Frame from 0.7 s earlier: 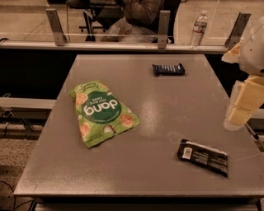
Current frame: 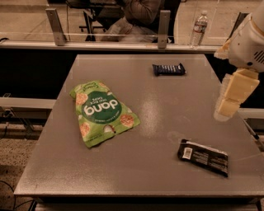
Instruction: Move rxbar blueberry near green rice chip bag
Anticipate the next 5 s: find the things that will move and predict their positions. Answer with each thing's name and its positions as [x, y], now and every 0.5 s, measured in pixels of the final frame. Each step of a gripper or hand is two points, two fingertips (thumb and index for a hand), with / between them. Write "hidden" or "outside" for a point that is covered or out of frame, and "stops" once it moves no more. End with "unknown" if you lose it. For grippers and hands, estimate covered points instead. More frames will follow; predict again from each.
blue rxbar snack bar: [169, 70] [169, 70] [169, 70] [169, 70] [169, 70] [169, 70] [169, 70] [169, 70] [166, 71] [161, 72] [158, 71]
robot gripper: [221, 118]/[219, 107] [210, 104]/[209, 94] [200, 90]/[199, 81] [190, 81]/[190, 72] [182, 79]/[183, 70] [177, 81]/[179, 70] [172, 82]/[175, 71] [170, 82]/[173, 71] [169, 80]/[172, 71] [169, 77]/[171, 71] [167, 75]/[168, 69]
human hand on the left: outside outside outside outside outside outside outside [123, 2]/[120, 4] [125, 10]/[123, 13] [126, 18]/[125, 21] [129, 19]/[127, 22]
human hand on the right: outside outside outside outside outside [128, 1]/[129, 3] [132, 12]/[133, 16] [131, 17]/[132, 20] [130, 20]/[132, 24] [129, 22]/[131, 26] [131, 22]/[133, 27]

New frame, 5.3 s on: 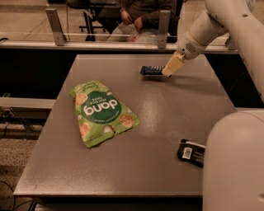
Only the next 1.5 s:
blue rxbar snack bar: [156, 71] [145, 77] [134, 86] [127, 92]
robot gripper: [165, 75]/[166, 69] [156, 82]/[156, 75] [146, 90]/[145, 83] [139, 96]/[139, 89]
human hand on the left: [131, 20]/[130, 23] [132, 24]/[130, 27] [129, 22]/[127, 25] [125, 19]/[123, 22]
human hand on the right: [135, 23]/[137, 28] [136, 24]/[138, 29] [132, 23]/[133, 27] [127, 21]/[129, 24]

